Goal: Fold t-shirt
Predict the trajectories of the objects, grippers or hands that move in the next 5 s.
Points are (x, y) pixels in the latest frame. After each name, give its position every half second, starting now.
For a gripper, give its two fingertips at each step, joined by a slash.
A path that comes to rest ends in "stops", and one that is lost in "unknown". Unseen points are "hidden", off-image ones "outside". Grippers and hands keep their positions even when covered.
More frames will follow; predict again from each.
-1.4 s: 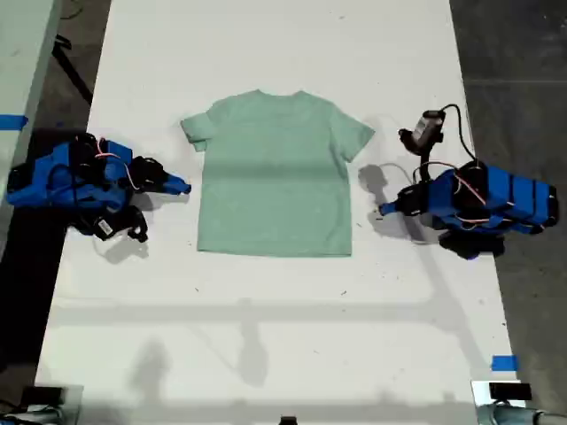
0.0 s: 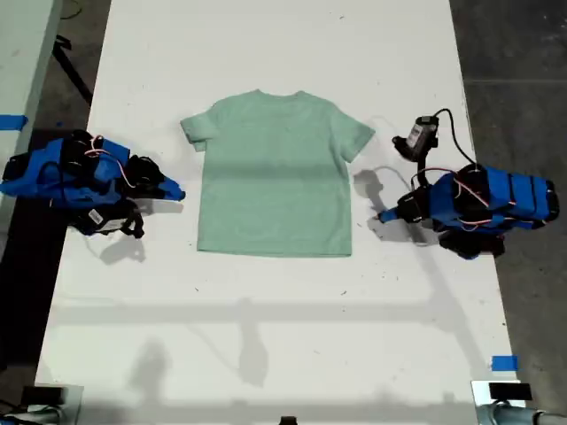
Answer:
green t-shirt: (276, 172) (276, 172) (276, 172) (276, 172) (276, 172) (276, 172) (279, 170) (292, 168) (287, 170) (283, 172) (283, 172)
robot's left gripper: (181, 199)/(181, 199) (177, 194)/(177, 194) (177, 182)/(177, 182) (174, 145)/(174, 145) (171, 134)/(174, 133) (174, 129)/(177, 129) (173, 130)/(176, 129) (171, 134)/(174, 133) (172, 134)/(175, 133) (172, 136)/(177, 135) (182, 133)/(189, 130)
robot's right gripper: (383, 217)/(382, 218) (378, 204)/(378, 204) (372, 146)/(372, 146) (377, 105)/(375, 104) (385, 115)/(364, 114) (382, 135)/(362, 137) (374, 129)/(372, 129) (386, 126)/(385, 126) (328, 117)/(327, 117) (308, 135)/(292, 137) (368, 90)/(355, 88)

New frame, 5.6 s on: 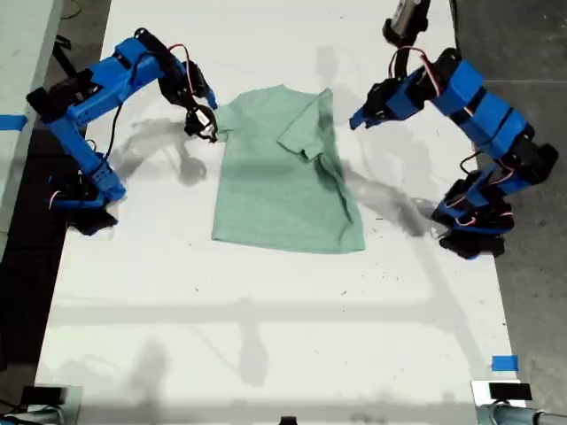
green t-shirt: (283, 172) (282, 172) (279, 169) (268, 164) (273, 167) (274, 167) (274, 167) (274, 167) (274, 167) (277, 166) (278, 169)
robot's left gripper: (203, 111)/(212, 109) (207, 121)/(217, 118) (208, 117)/(209, 117) (202, 88)/(203, 88) (259, 102)/(260, 102) (275, 95)/(288, 91) (236, 115)/(248, 116) (220, 166)/(232, 170) (220, 178)/(231, 182) stops
robot's right gripper: (366, 124)/(357, 124) (374, 127)/(367, 126) (377, 127)/(370, 126) (380, 131)/(373, 130) (385, 138)/(377, 137) (385, 149)/(378, 148) (382, 164)/(379, 163) (366, 185)/(349, 187) (352, 198)/(335, 202) (346, 206)/(345, 206) (339, 190)/(338, 190)

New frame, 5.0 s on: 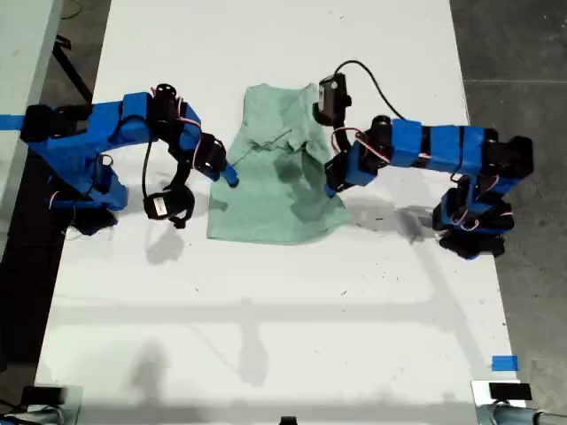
green t-shirt: (278, 169) (271, 172) (271, 172) (271, 172) (267, 173) (263, 174) (268, 172) (276, 171) stops
robot's left gripper: (219, 180)/(231, 184) (214, 180)/(226, 184) (206, 184)/(219, 188) (200, 213)/(212, 217) (205, 214)/(217, 216) (209, 204)/(209, 204) (229, 205)/(230, 205) (262, 225)/(270, 228) (229, 162)/(242, 165) (177, 182)/(186, 183) (213, 224)/(223, 226)
robot's right gripper: (334, 190)/(333, 191) (294, 221)/(294, 221) (307, 201)/(287, 206) (315, 191)/(298, 195) (316, 191)/(300, 194) (317, 191)/(302, 194) (317, 191)/(303, 194) (327, 190)/(313, 193) (347, 178)/(334, 180) (391, 195)/(370, 195) (353, 226)/(330, 228)

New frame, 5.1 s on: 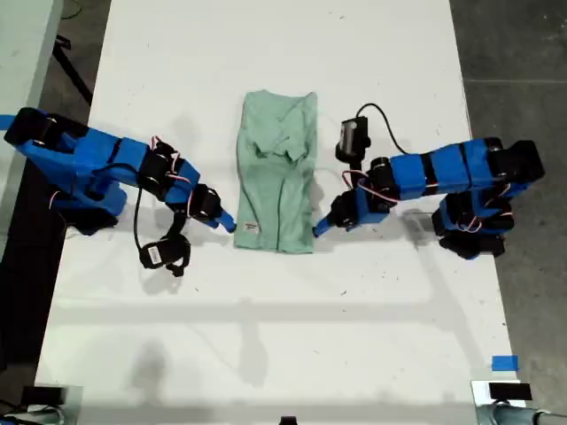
green t-shirt: (276, 171) (276, 171) (276, 170) (275, 174) (275, 192) (278, 167) (281, 145) (283, 140) stops
robot's left gripper: (219, 227)/(229, 230) (234, 238)/(245, 242) (241, 242)/(247, 244) (233, 241)/(234, 241) (227, 253)/(228, 254) (249, 166)/(250, 167) (252, 118)/(252, 118) (257, 90)/(272, 92) (212, 107)/(212, 107) (188, 171)/(188, 171) (185, 180)/(185, 180)
robot's right gripper: (348, 227)/(324, 230) (325, 236)/(302, 240) (311, 241)/(309, 241) (312, 241)/(310, 241) (304, 255)/(302, 255) (300, 186)/(299, 186) (309, 137)/(308, 137) (327, 111)/(300, 107) (379, 125)/(362, 122) (384, 195)/(384, 195) (316, 174)/(316, 174)

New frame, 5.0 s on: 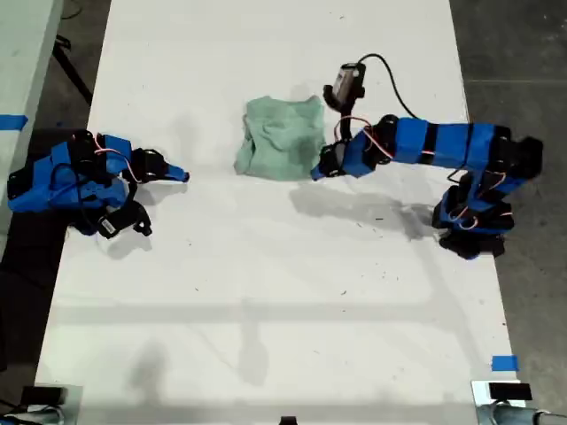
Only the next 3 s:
green t-shirt: (283, 140) (283, 139) (290, 123) (301, 101) stops
robot's left gripper: (185, 180)/(185, 180) (185, 180)/(185, 180) (185, 180)/(185, 180) (180, 184)/(181, 184) (180, 191)/(181, 191) stops
robot's right gripper: (316, 174)/(316, 174) (278, 158)/(278, 158) (290, 106)/(290, 106) (298, 112)/(298, 112) (369, 133)/(369, 133) (386, 205)/(385, 204) (385, 203)/(382, 203)

